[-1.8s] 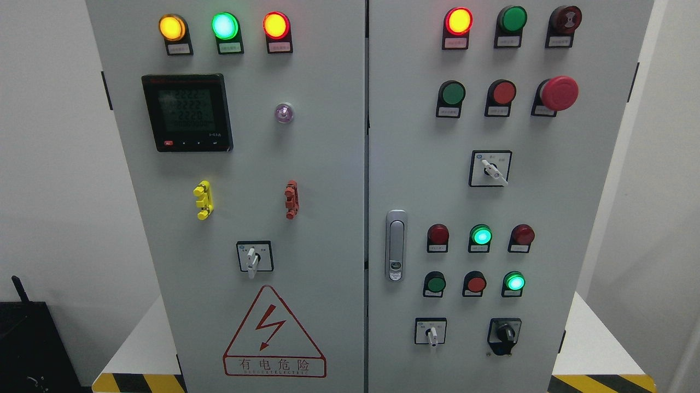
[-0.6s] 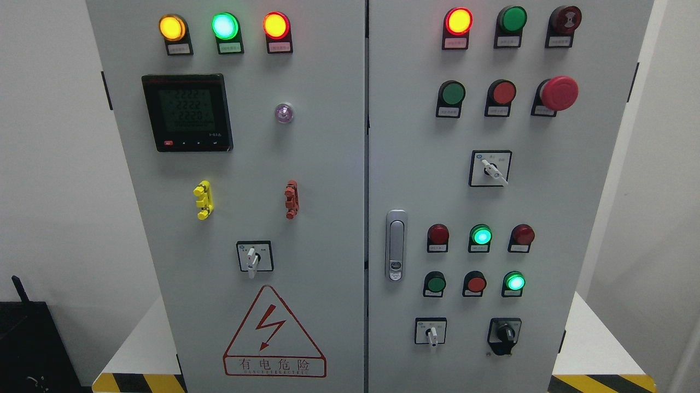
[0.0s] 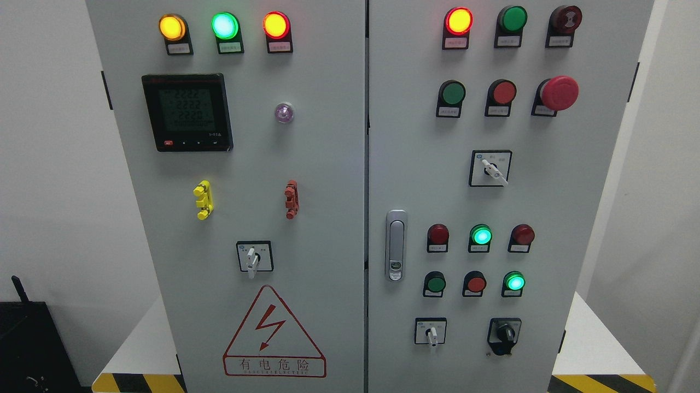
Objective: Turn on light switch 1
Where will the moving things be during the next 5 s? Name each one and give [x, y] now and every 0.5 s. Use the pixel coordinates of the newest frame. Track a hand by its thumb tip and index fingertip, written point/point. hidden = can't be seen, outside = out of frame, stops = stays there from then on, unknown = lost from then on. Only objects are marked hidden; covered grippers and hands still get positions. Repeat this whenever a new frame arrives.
robot hand: outside outside [246, 372]/[231, 366] [254, 360]/[237, 354] [264, 339]/[245, 334] [268, 321]/[247, 318] [265, 307]/[245, 305] [264, 299]/[244, 298] [256, 288]/[238, 289] [258, 279]/[240, 281] [261, 275]/[243, 277]

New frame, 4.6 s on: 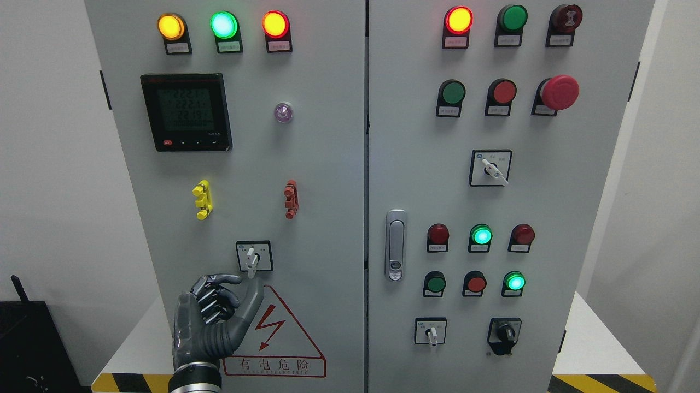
robot hand: [258, 277]/[241, 279] [261, 274]/[244, 276] [262, 270]/[246, 273] [262, 266]/[247, 272] [262, 265]/[247, 271] [262, 263]/[248, 271] [263, 261]/[248, 270] stops

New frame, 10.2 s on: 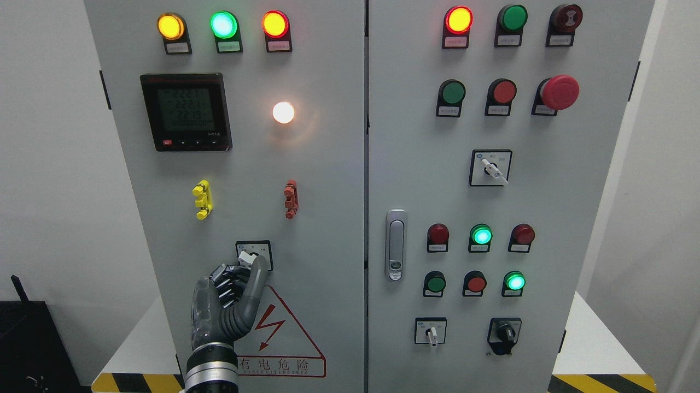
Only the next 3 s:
robot hand: [260, 257]/[248, 270] [260, 268]/[249, 281] [258, 296]/[246, 308] outside outside outside outside

